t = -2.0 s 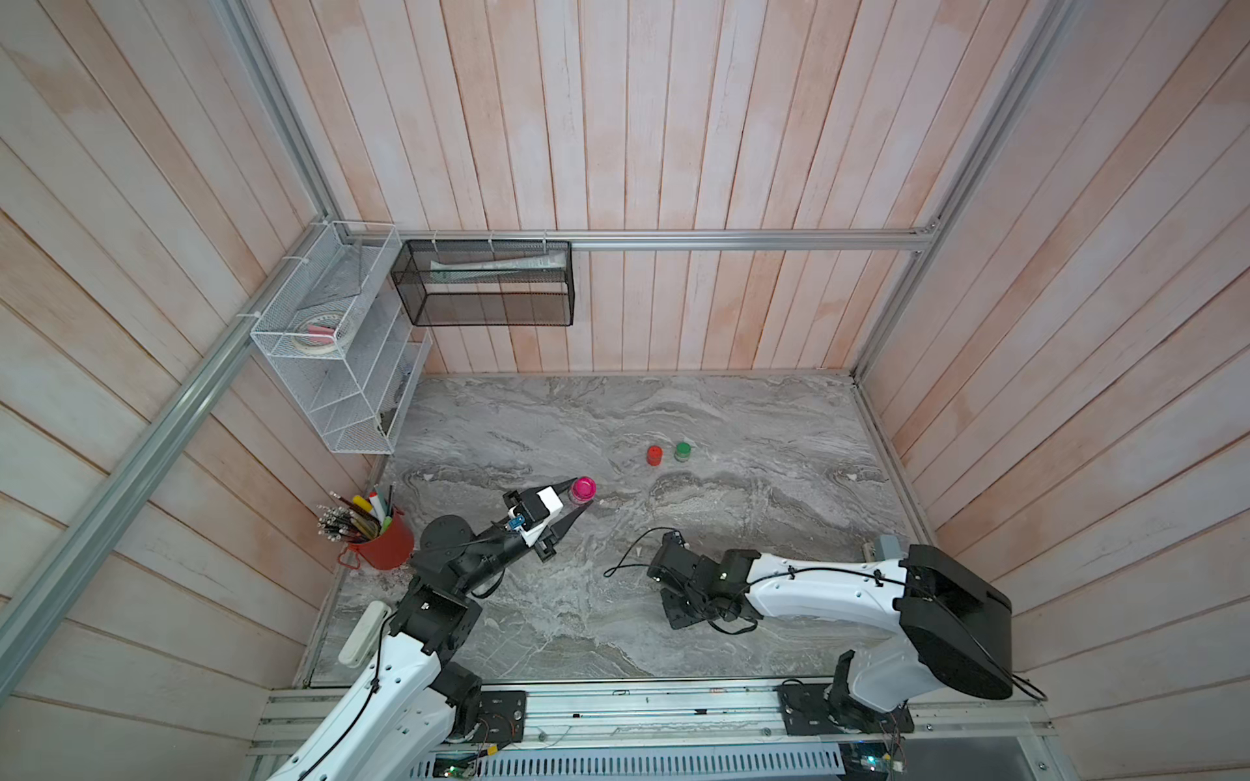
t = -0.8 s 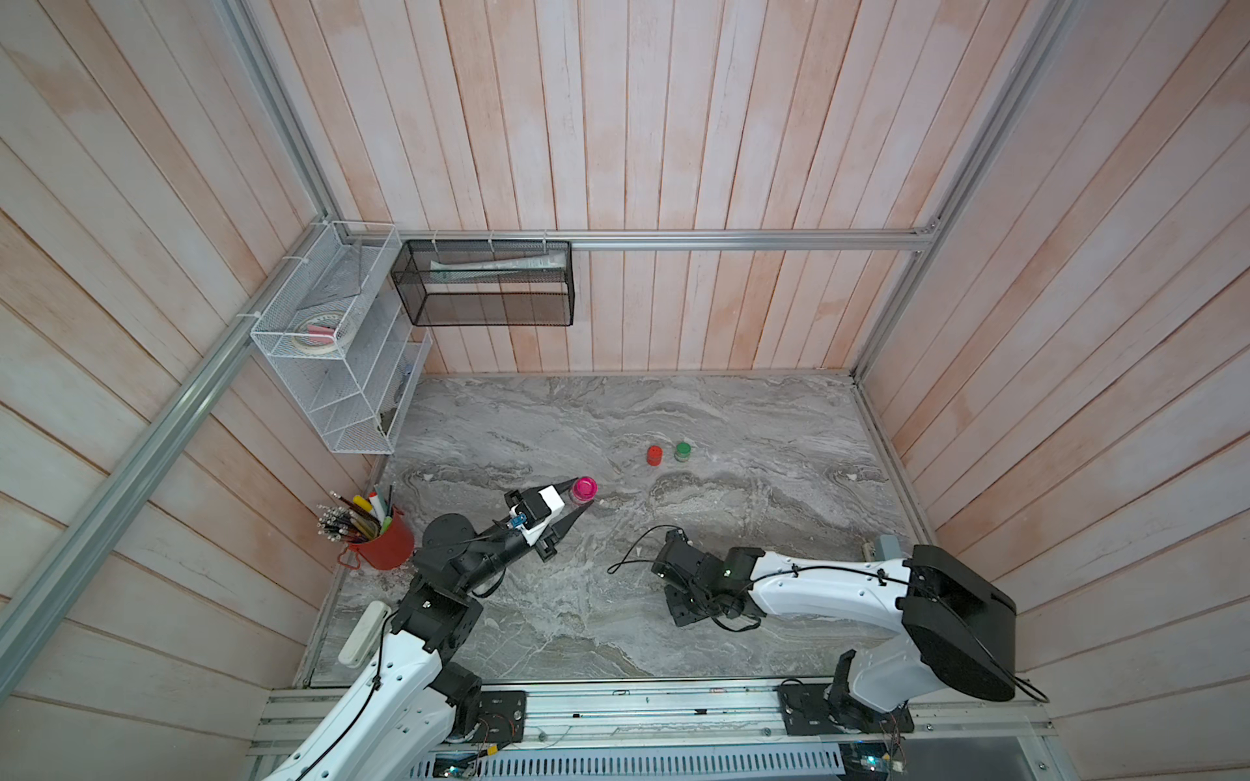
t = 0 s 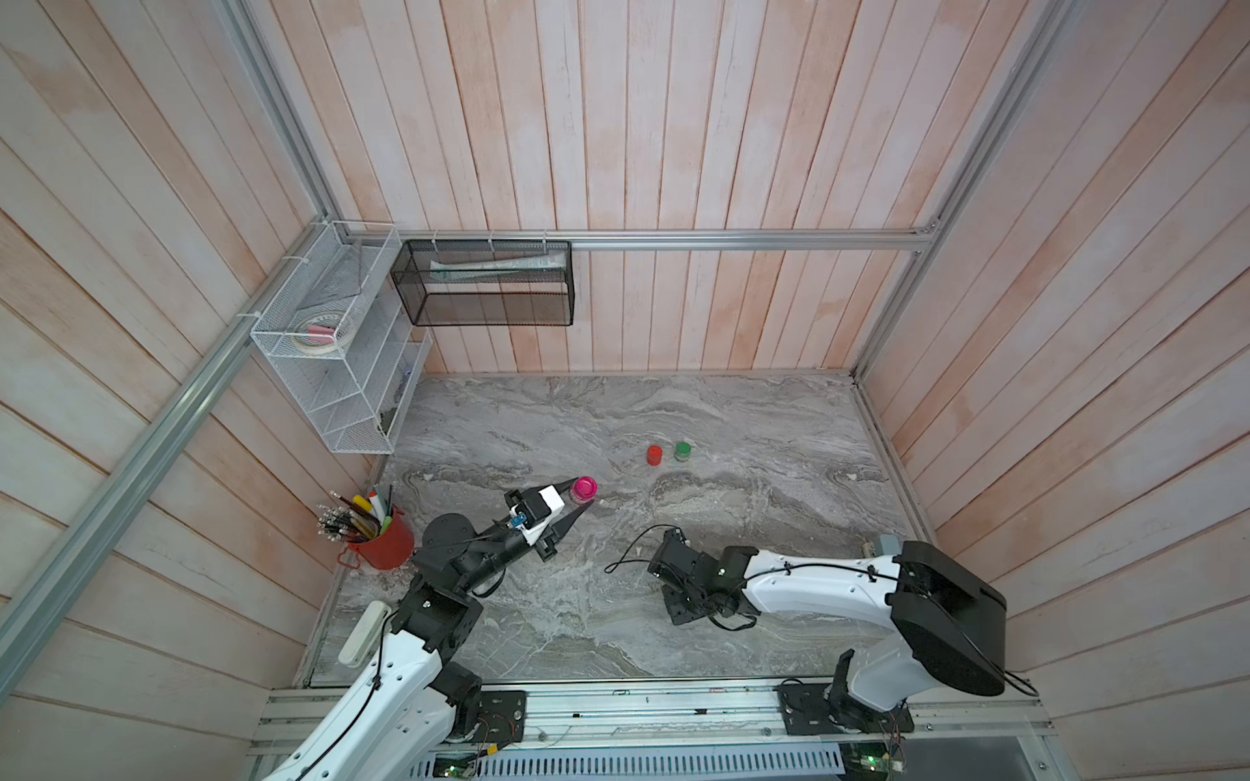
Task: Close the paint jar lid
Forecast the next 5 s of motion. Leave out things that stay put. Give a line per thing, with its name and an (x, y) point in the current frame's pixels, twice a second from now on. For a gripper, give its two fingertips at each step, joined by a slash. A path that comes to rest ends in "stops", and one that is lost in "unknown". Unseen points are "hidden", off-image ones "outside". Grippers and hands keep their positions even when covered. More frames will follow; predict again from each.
small jar of pink paint: (582, 490) (590, 486) (601, 475) (608, 467) (616, 471) (613, 471) (612, 471) (613, 478) (615, 489) (615, 499) (617, 500)
pink jar lid: hidden hidden hidden hidden (639, 455) (623, 461) (620, 464) (619, 471) (623, 484) (621, 495) (623, 496)
robot's left gripper: (578, 481)/(591, 500) (583, 479)/(595, 497) (602, 463)/(613, 481) (605, 457)/(616, 475) (612, 463)/(622, 481) (612, 462)/(622, 479) (612, 462)/(622, 480) (612, 465)/(622, 482) (612, 479)/(620, 496) (611, 493)/(617, 510) (612, 492)/(619, 509)
robot's right gripper: (674, 602)/(690, 597) (692, 547)/(707, 546) (698, 470)/(711, 468) (662, 455)/(673, 449) (635, 459)/(643, 450) (624, 465)/(632, 455) (620, 467)/(628, 457) (616, 471)/(624, 461) (615, 487)/(622, 476) (609, 502)/(616, 490) (612, 500)/(619, 488)

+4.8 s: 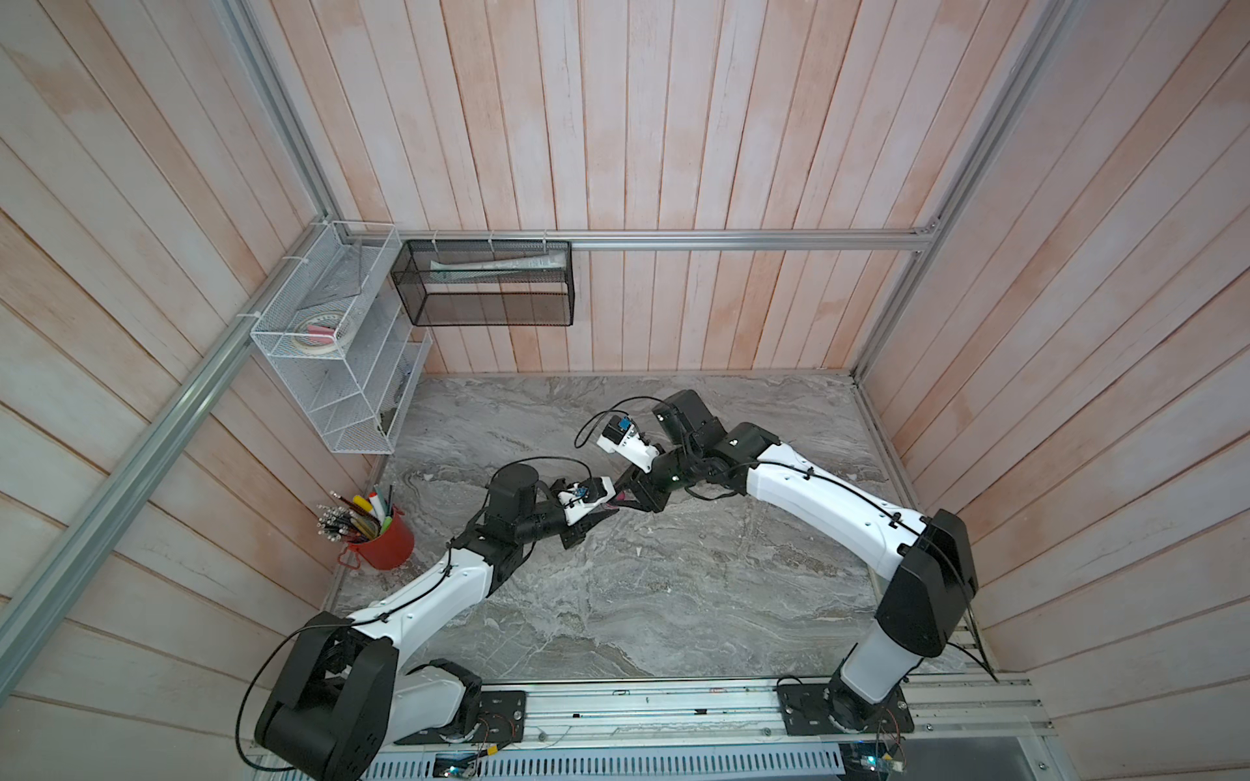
robot's right gripper: (609, 502)/(616, 490) (621, 499)/(628, 487) (624, 495)/(631, 483) (633, 485)/(641, 473) (632, 483)/(640, 472) (634, 482)/(641, 472) (632, 488)/(638, 477) (630, 495)/(635, 484) (624, 501)/(629, 490) (620, 495)/(626, 485) (612, 488)/(620, 482)

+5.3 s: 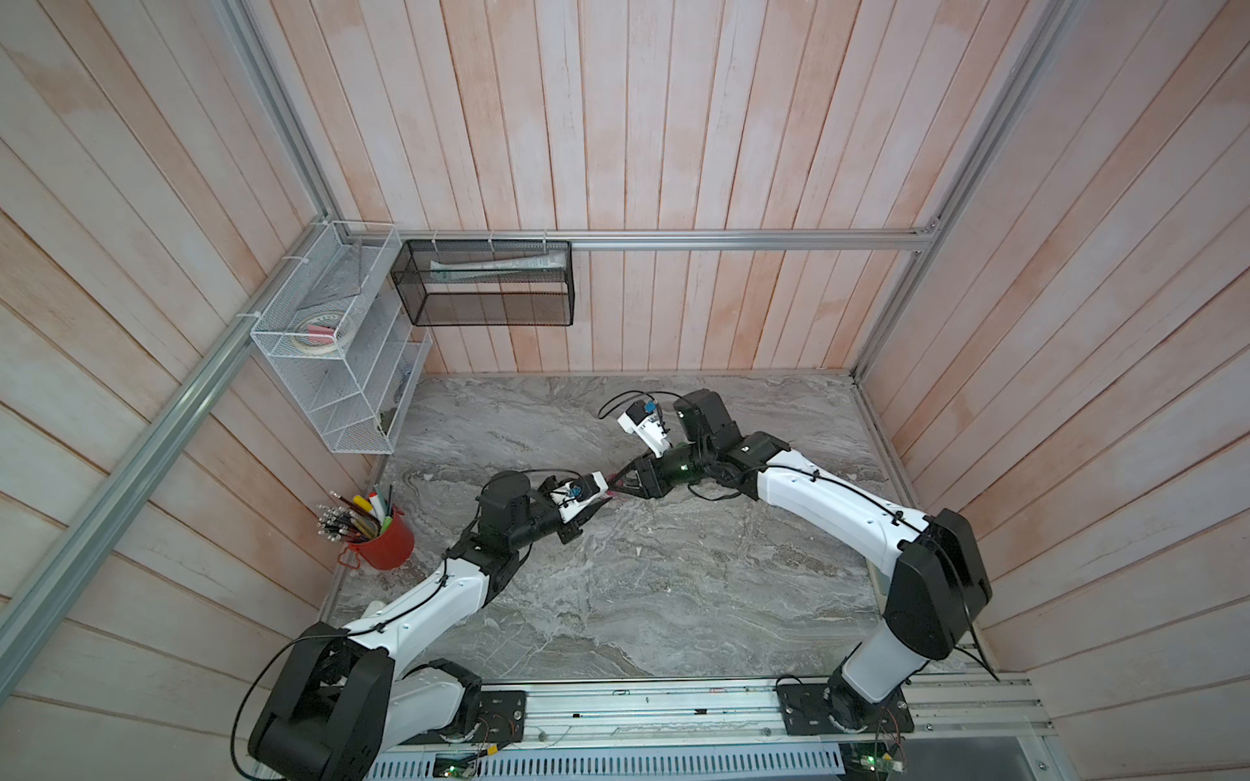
small jar of pink paint: (605, 494) (607, 495) (609, 497) (603, 490) (594, 482) (591, 482) (588, 481) (585, 479) (595, 478) (601, 462) (615, 480)
pink jar lid: (611, 488) (615, 489) (617, 491) (610, 484) (599, 477) (597, 478) (593, 476) (589, 473) (600, 474) (603, 458) (619, 477)
robot's left gripper: (602, 482)/(610, 497) (601, 489)/(608, 504) (605, 490)/(612, 506) (599, 480)/(607, 495) (594, 474)/(603, 489) (592, 480)/(600, 495) (576, 478)/(586, 491) (572, 475)/(583, 487) (591, 471)/(601, 485) (594, 457)/(604, 471) (619, 478)/(622, 496)
robot's right gripper: (609, 486)/(617, 480) (609, 492)/(618, 487) (613, 494)/(621, 487) (609, 486)/(617, 479) (600, 479)/(606, 471) (596, 485)/(602, 477) (581, 479)/(590, 477) (578, 474)/(587, 474) (579, 486)/(594, 482) (610, 506)/(631, 491) (655, 488)/(674, 454)

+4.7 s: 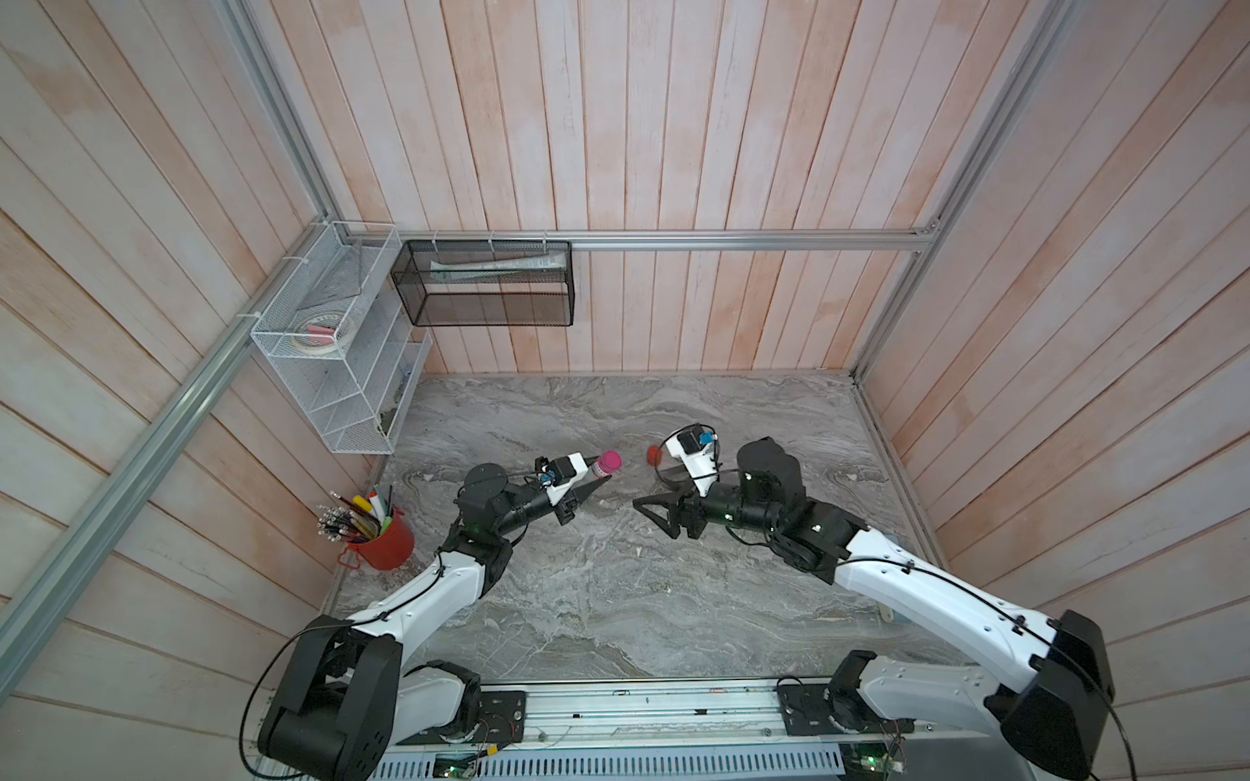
small jar of pink paint: (605, 465) (623, 494) (621, 486) (620, 485) (619, 485) (619, 484) (619, 484) (619, 483) (618, 481) (611, 476) (586, 457)
pink jar lid: (609, 461) (627, 492) (625, 484) (624, 483) (623, 481) (623, 480) (623, 480) (622, 479) (622, 477) (615, 473) (589, 452)
robot's left gripper: (600, 459)/(609, 475) (622, 488)/(623, 507) (621, 481)/(623, 499) (621, 480)/(623, 498) (620, 480)/(623, 498) (620, 479)/(623, 497) (620, 479)/(623, 497) (620, 479)/(623, 497) (620, 479)/(623, 497) (611, 472)/(616, 490) (585, 453)/(596, 468)
robot's right gripper: (634, 501)/(655, 477) (647, 484)/(660, 454) (630, 488)/(639, 462) (624, 490)/(632, 469) (621, 487)/(627, 469) (618, 488)/(626, 469) (618, 489)/(625, 470) (617, 490)/(626, 469) (619, 487)/(626, 470) (610, 480)/(617, 465) (584, 458)/(593, 446)

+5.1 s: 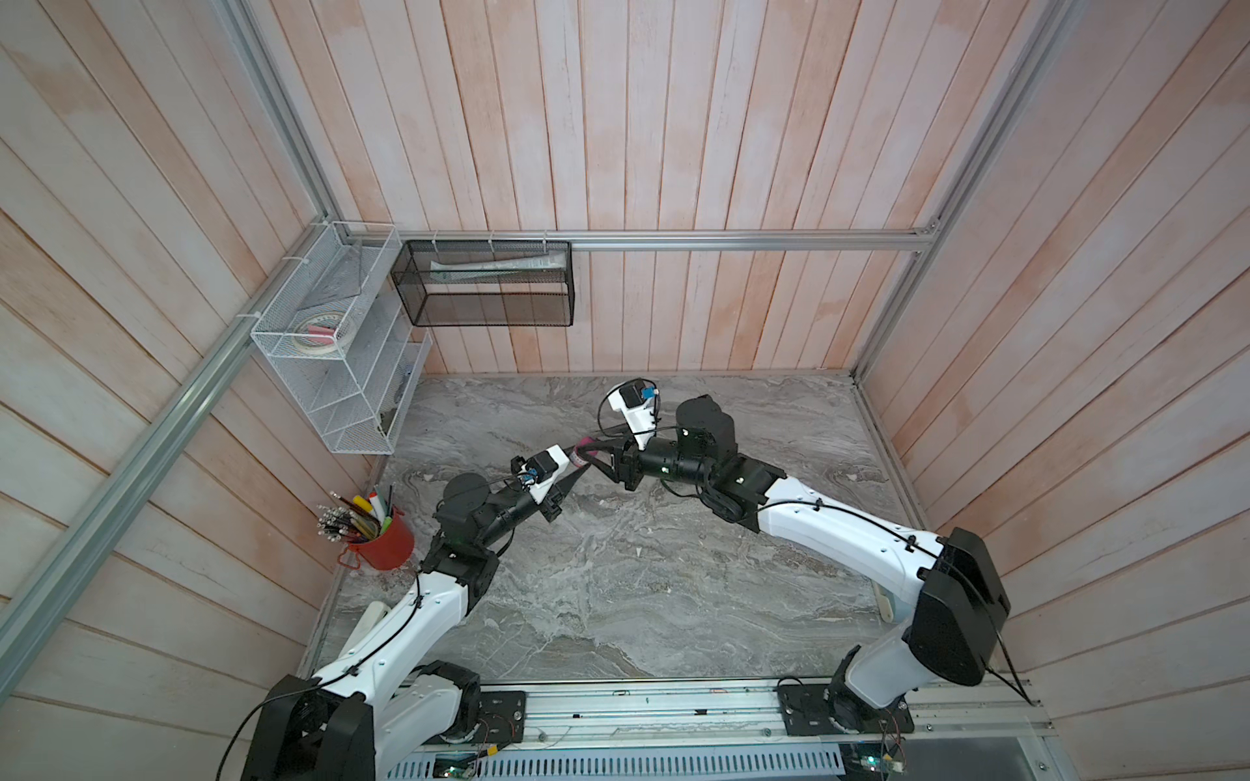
small jar of pink paint: (580, 453) (578, 451) (582, 453) (592, 458) (607, 469) (619, 480) (622, 494) (621, 494) (620, 491) stops
pink jar lid: (584, 447) (582, 445) (585, 448) (594, 452) (611, 466) (623, 478) (626, 492) (625, 492) (624, 490) stops
robot's left gripper: (579, 448)/(590, 463) (567, 445)/(580, 457) (569, 446)/(581, 459) (584, 452)/(595, 466) (588, 449)/(598, 463) (617, 474)/(621, 492) stops
robot's right gripper: (577, 452)/(586, 442) (566, 443)/(578, 438) (567, 445)/(581, 441) (567, 470)/(588, 462) (603, 499)/(622, 482) (662, 484)/(678, 456) (641, 496)/(647, 469) (627, 498)/(632, 473) (621, 498)/(624, 476) (620, 497)/(623, 479) (615, 488)/(619, 470)

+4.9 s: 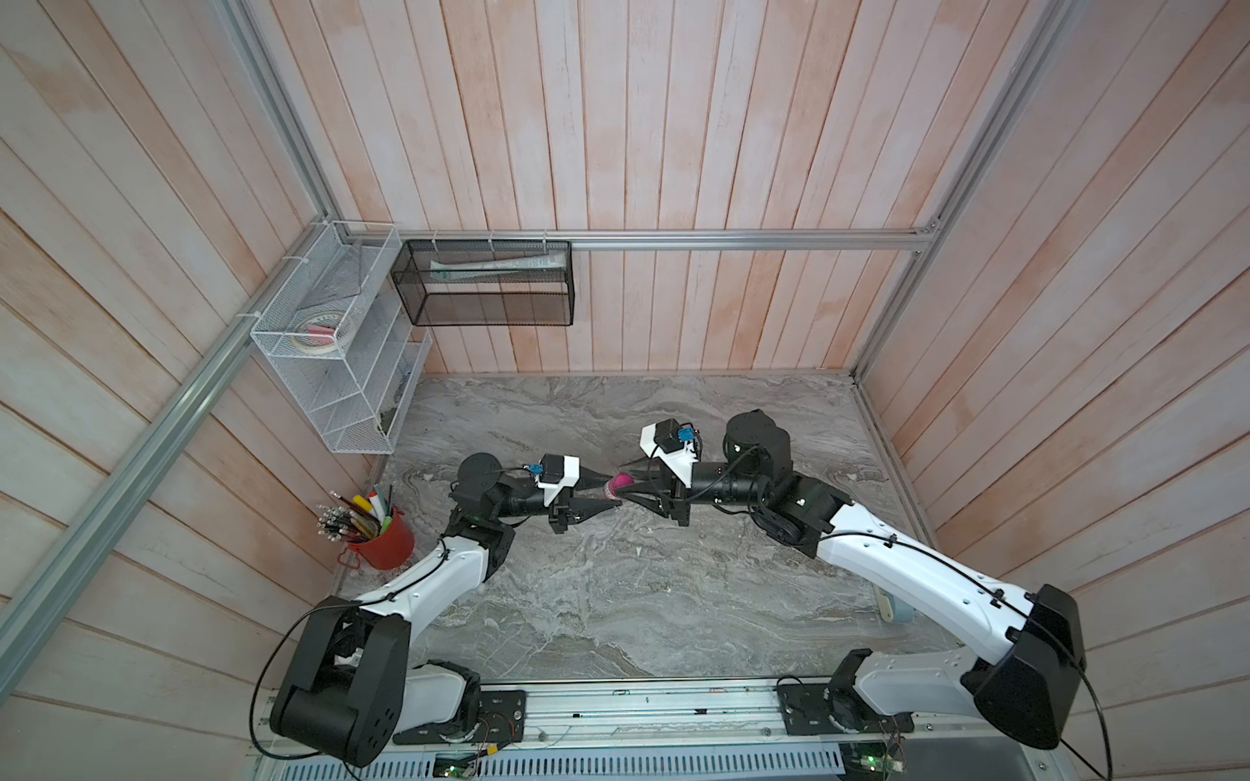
robot's left gripper: (620, 482)/(621, 501) (616, 477)/(617, 495) (618, 478)/(619, 496) (619, 476)/(621, 494) (614, 469)/(618, 487) stops
robot's right gripper: (616, 490)/(620, 472) (610, 483)/(615, 464) (606, 491)/(612, 469) (613, 496)/(625, 462) (655, 485)/(674, 450) (651, 466)/(672, 438) (647, 458)/(670, 429) (629, 463)/(648, 436) (617, 473)/(633, 448) stops

